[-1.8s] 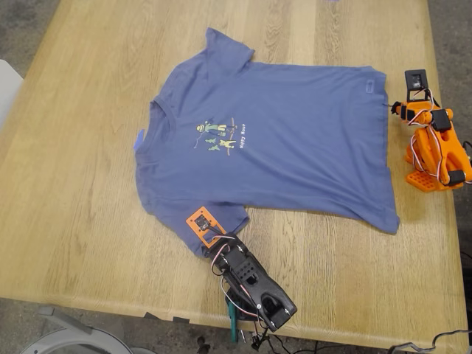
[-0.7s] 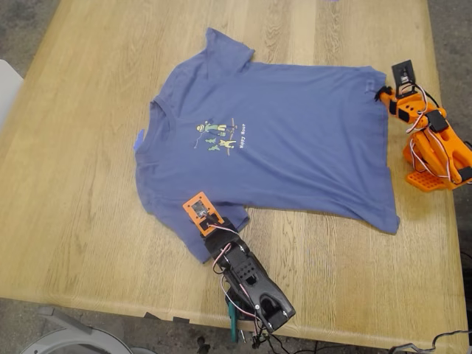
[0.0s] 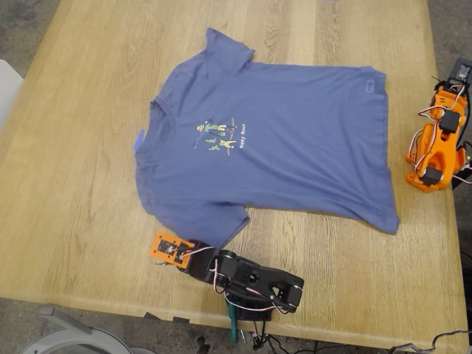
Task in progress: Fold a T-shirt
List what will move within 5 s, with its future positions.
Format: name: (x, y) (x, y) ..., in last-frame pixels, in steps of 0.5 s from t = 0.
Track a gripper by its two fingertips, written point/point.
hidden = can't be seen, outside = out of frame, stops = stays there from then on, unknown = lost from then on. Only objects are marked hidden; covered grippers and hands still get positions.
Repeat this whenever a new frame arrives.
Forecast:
left gripper (black): (163, 261)/(165, 255) (166, 244)/(170, 239) (164, 238)/(182, 220) (163, 236)/(189, 211) (153, 220)/(177, 195) (143, 204)/(166, 179) (137, 192)/(160, 168) (131, 180)/(154, 157) (124, 178)/(149, 156) (130, 172)/(148, 157) (141, 165)/(149, 158)
right gripper (orange): (436, 86)/(440, 83) (417, 83)/(421, 80) (384, 95)/(397, 87) (372, 108)/(390, 94) (361, 113)/(374, 94) (337, 121)/(345, 100) (312, 133)/(317, 112) (287, 144)/(289, 123) (285, 153)/(287, 132) (289, 156)/(291, 136) (286, 164)/(288, 144)

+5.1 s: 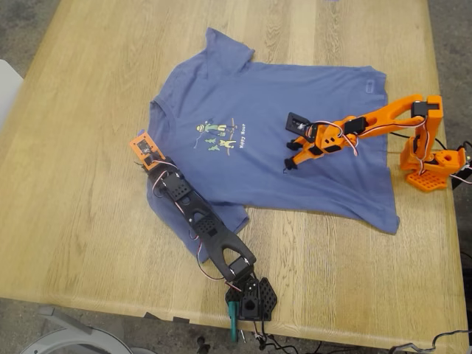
blue T-shirt: (260, 141) (260, 141) (260, 139) (263, 137) (271, 129) (285, 122) (303, 121) (308, 121) stops
left gripper (black): (143, 164)/(149, 159) (144, 164)/(149, 159) (150, 164)/(155, 160) (166, 159)/(171, 155) (191, 133)/(197, 131) (245, 122)/(251, 121) (309, 123)/(315, 125) (350, 136)/(356, 139) (353, 149)/(361, 154) (339, 147)/(362, 158) (336, 153)/(363, 167)
right gripper (orange): (285, 165)/(287, 145) (284, 178)/(285, 159) (269, 177)/(271, 158) (268, 164)/(269, 159) (277, 134)/(278, 130) (281, 114)/(282, 110) (287, 102)/(288, 98) (300, 95)/(302, 91) (308, 97)/(309, 92) stops

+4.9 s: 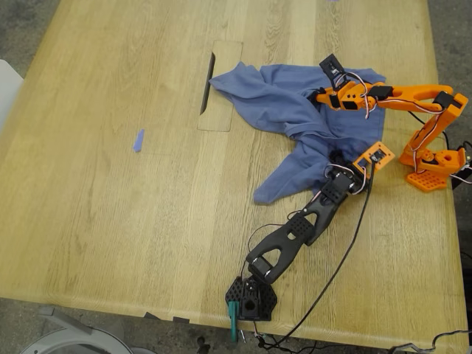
blue T-shirt: (308, 120) (308, 120) (307, 121) (304, 119) (295, 111) (291, 107) (290, 104) (294, 101) (300, 98) (306, 94) (321, 91)
left gripper (black): (336, 153)/(363, 167) (340, 154)/(361, 167) (338, 153)/(351, 161) (332, 147)/(338, 151) (311, 123)/(317, 127) (293, 104)/(299, 107) (283, 93)/(290, 96) (272, 86)/(280, 87) (265, 83)/(274, 84) (259, 81)/(269, 82) (271, 82)/(282, 85)
right gripper (orange): (310, 98)/(311, 94) (311, 100)/(313, 95) (312, 99)/(313, 95) (313, 98)/(315, 94) (319, 93)/(321, 88) (324, 82)/(327, 77) (329, 68)/(332, 62) (330, 48)/(335, 41) (339, 35)/(344, 27) (350, 24)/(355, 15) (372, 17)/(378, 8)

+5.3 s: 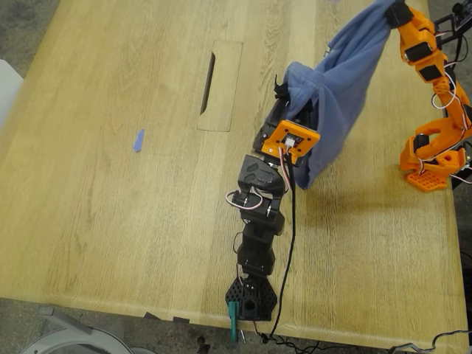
blue T-shirt: (331, 88) (353, 107) (375, 109) (374, 128) (355, 160) (331, 182) (312, 191) (301, 186) (286, 177) (264, 154) (262, 147)
left gripper (black): (282, 83)/(293, 88) (310, 112)/(320, 119) (331, 127)/(341, 135) (344, 142)/(353, 150) (345, 153)/(353, 161) (318, 162)/(326, 168) (284, 165)/(291, 168) (253, 161)/(260, 162) (216, 153)/(223, 153) (192, 138)/(200, 136) (202, 138)/(209, 137)
right gripper (orange): (386, 13)/(393, 4) (394, 41)/(398, 29) (415, 33)/(421, 22) (412, 54)/(415, 42) (389, 91)/(388, 80) (366, 110)/(367, 100) (334, 114)/(336, 106) (299, 107)/(302, 100) (274, 103)/(276, 96) (255, 82)/(258, 76) (254, 71)/(257, 65)

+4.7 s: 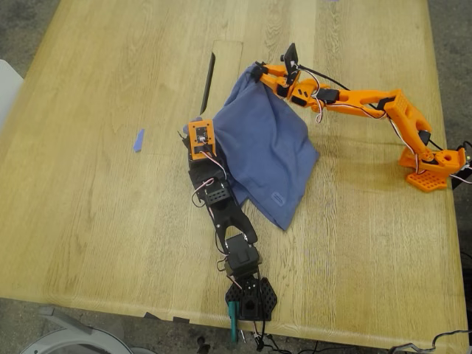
blue T-shirt: (257, 146) (265, 148) (272, 169) (276, 174) (280, 178) (284, 183) stops
left gripper (black): (188, 135)/(195, 133) (211, 140)/(218, 139) (249, 167)/(256, 169) (251, 180)/(267, 184) (253, 193)/(279, 199) (255, 206)/(290, 214) (234, 225)/(283, 229) (230, 215)/(279, 215) (241, 202)/(266, 203) (246, 191)/(253, 191) (229, 186)/(236, 185)
right gripper (orange): (251, 74)/(254, 68) (257, 69)/(259, 63) (298, 106)/(299, 100) (312, 126)/(314, 115) (327, 145)/(329, 130) (341, 164)/(344, 145) (342, 164)/(344, 145) (339, 158)/(339, 138) (312, 161)/(312, 149) (295, 164)/(294, 158) (310, 167)/(310, 161)

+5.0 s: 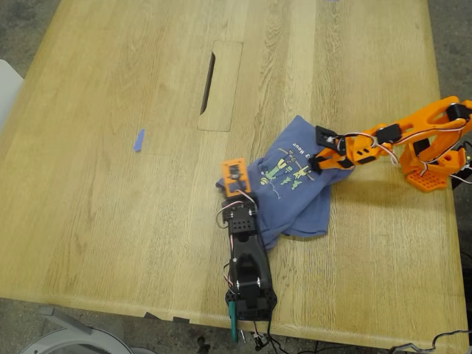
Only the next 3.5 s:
left gripper (black): (229, 186)/(236, 185) (220, 183)/(227, 181) (230, 181)/(237, 180) (245, 179)/(251, 179) (216, 189)/(222, 188) (187, 200)/(192, 196) (165, 216)/(169, 211) (170, 258)/(173, 252)
right gripper (orange): (310, 167)/(310, 161) (331, 151)/(331, 145) (322, 158)/(322, 152) (306, 170)/(305, 164) (328, 145)/(328, 139) (350, 120)/(351, 114) (372, 97)/(374, 92) (396, 87)/(399, 82)

